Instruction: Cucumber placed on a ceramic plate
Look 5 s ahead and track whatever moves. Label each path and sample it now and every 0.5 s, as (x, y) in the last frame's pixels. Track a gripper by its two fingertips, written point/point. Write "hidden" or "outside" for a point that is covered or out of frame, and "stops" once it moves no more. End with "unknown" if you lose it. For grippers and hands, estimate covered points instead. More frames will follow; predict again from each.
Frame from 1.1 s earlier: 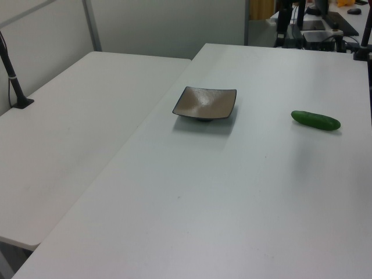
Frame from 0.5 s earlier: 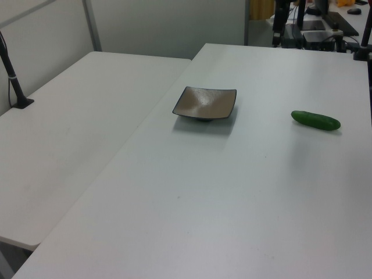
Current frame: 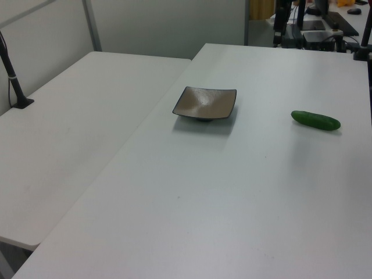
green cucumber: (316, 120) (316, 120) (316, 120) (316, 120) (316, 120) (316, 120) (316, 120) (316, 121) (317, 110) (306, 79) (287, 55)
black robot gripper: (277, 44)/(280, 35) (281, 55)/(285, 45) (294, 80)/(297, 69) (307, 103)/(308, 92) (311, 117)/(314, 104) (313, 125)/(316, 113) (313, 127)/(316, 116) (314, 127)/(316, 119) (314, 116)/(317, 109) (304, 84)/(307, 77) (285, 59)/(288, 53)

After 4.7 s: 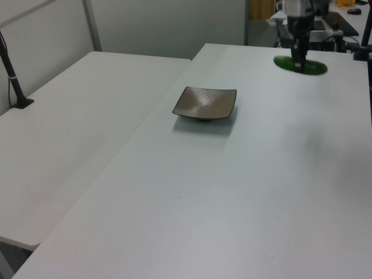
green cucumber: (301, 65) (280, 49) (240, 53) (212, 66) (202, 84) (201, 94) (201, 99) stops
black robot gripper: (298, 70)/(301, 63) (277, 53)/(280, 47) (237, 57)/(241, 52) (208, 71)/(214, 66) (199, 89)/(204, 83) (197, 99)/(203, 92) (196, 102)/(203, 92) (199, 84)/(206, 74) (223, 51)/(228, 42) (268, 31)/(271, 22) (291, 33)/(293, 24)

